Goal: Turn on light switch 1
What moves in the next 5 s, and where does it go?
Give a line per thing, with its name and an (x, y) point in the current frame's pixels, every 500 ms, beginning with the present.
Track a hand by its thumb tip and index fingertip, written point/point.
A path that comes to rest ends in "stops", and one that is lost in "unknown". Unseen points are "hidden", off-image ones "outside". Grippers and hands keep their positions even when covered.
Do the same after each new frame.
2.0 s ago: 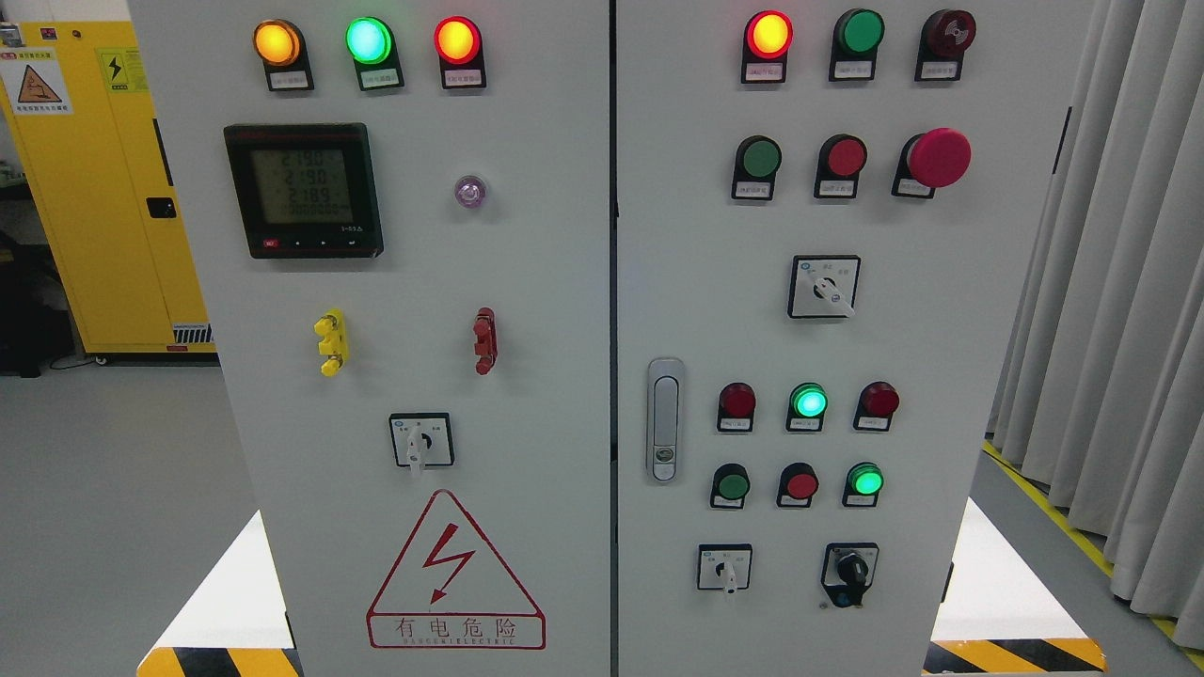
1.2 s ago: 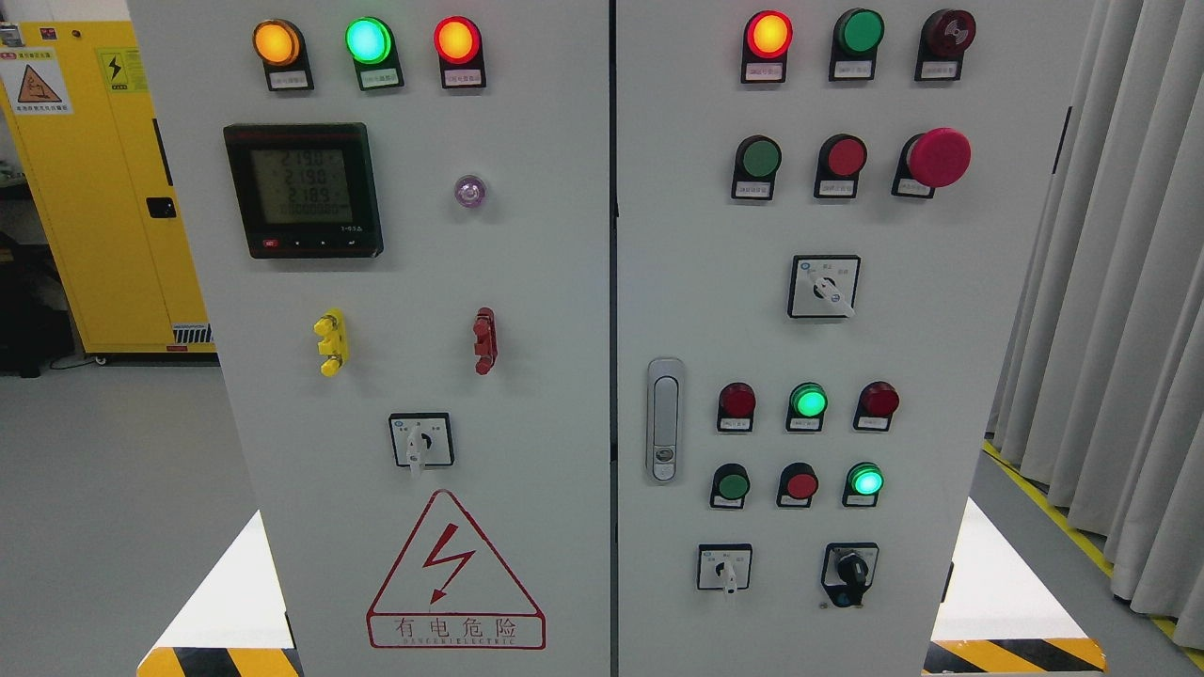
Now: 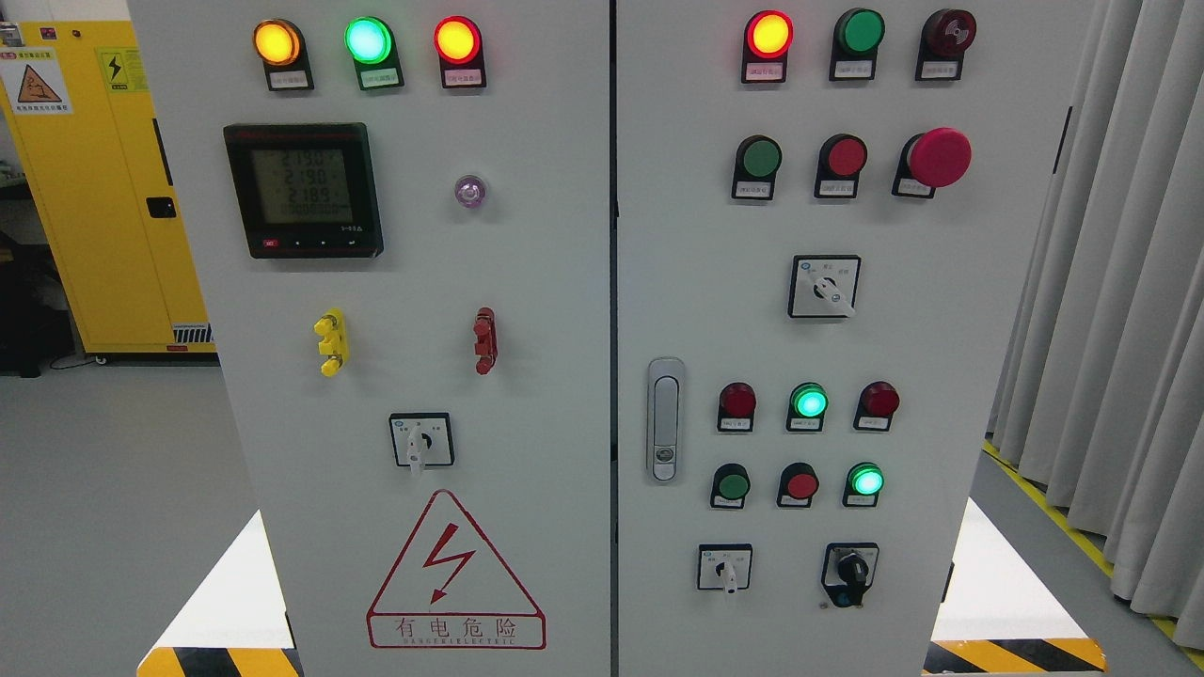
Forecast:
grey robot hand: outside outside outside outside outside (422, 623)/(395, 638) (420, 581)/(391, 597) (417, 543)/(387, 561) (415, 515)/(384, 533) (412, 492)/(382, 510) (413, 477)/(383, 497)

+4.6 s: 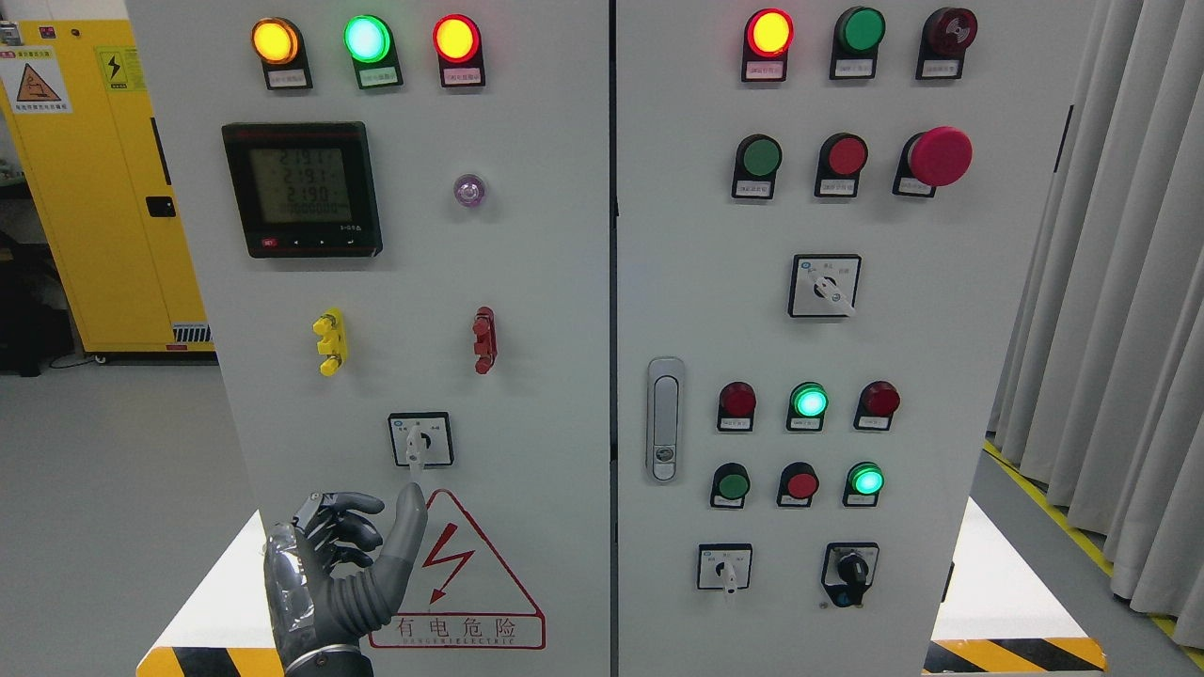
grey robot hand: (412, 487)/(382, 506) (413, 475)/(383, 495) (414, 463)/(384, 483) (416, 456)/(390, 477) (418, 453)/(395, 474) (423, 450)/(399, 471) (427, 447)/(403, 468) stops

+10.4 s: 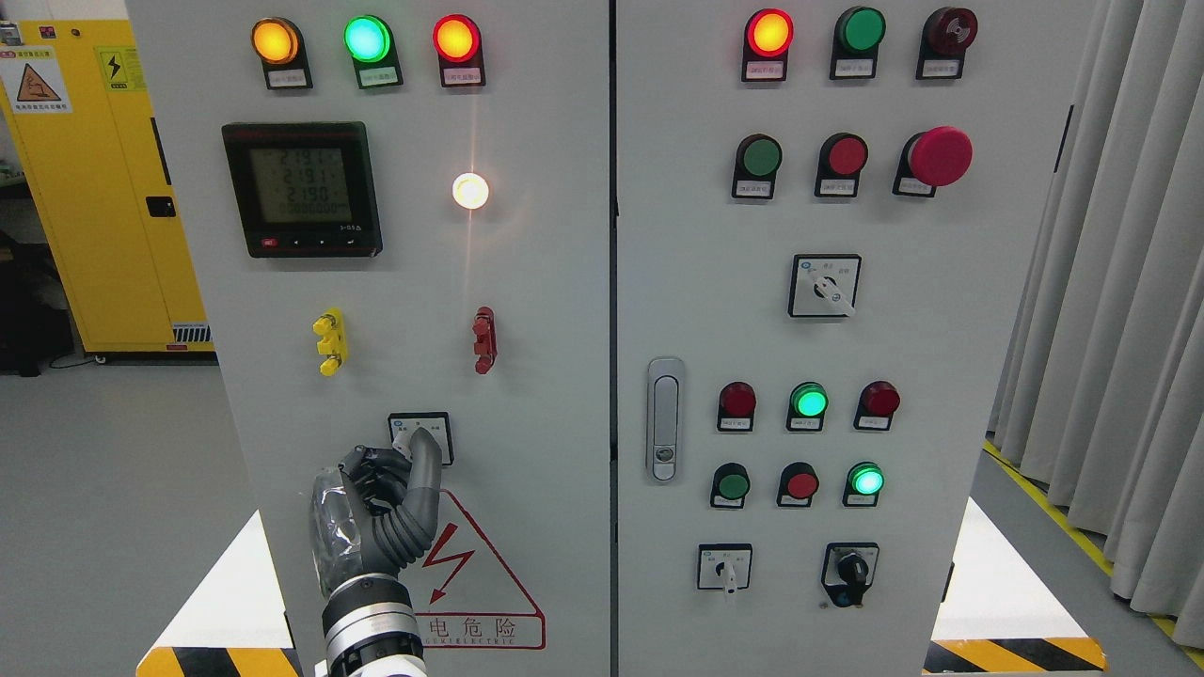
grey robot hand: (421, 431)/(410, 463) (436, 429)/(416, 466) (438, 436)/(419, 470) (433, 452)/(414, 486) (421, 497)/(402, 529) (397, 618)/(378, 642) outside outside outside outside outside

